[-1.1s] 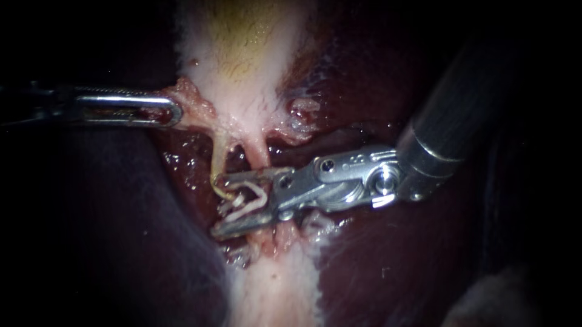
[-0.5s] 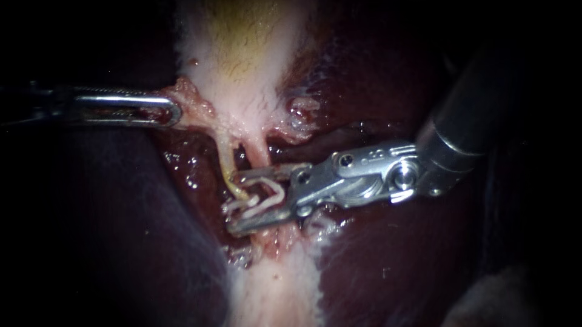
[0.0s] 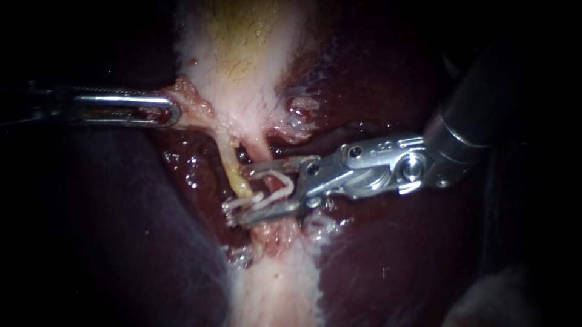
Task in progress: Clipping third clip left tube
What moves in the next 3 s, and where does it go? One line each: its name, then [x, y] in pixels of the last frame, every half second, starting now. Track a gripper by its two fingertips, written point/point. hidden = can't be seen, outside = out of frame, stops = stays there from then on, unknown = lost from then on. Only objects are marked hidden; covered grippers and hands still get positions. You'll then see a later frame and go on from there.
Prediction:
white surgical clip: [272, 188] [265, 171] [252, 163] [236, 162] [226, 159] [223, 155] [219, 152]
right gripper: [244, 170]/[238, 220] [240, 150]/[232, 200] [227, 143]/[218, 191] [207, 143]/[199, 190] [194, 142]/[187, 187] [189, 144]/[185, 173] [185, 149]/[183, 158]

